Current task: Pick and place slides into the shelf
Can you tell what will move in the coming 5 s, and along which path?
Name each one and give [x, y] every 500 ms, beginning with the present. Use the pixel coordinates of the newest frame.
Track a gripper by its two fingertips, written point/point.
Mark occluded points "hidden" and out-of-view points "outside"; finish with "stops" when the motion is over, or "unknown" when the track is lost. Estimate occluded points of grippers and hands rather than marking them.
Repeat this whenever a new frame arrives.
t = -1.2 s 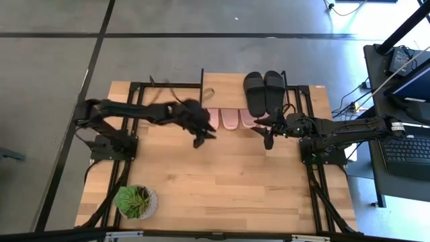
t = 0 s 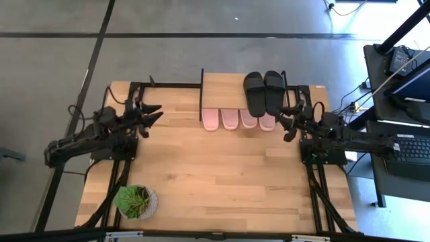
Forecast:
robot's right gripper: [273, 113]/[276, 107] [272, 119]/[274, 113] [269, 123]/[271, 117] [266, 138]/[266, 132] [266, 138]/[266, 132] [266, 138]/[266, 132] [266, 133]/[267, 127] [269, 125]/[270, 120] [271, 120]/[273, 115] stops

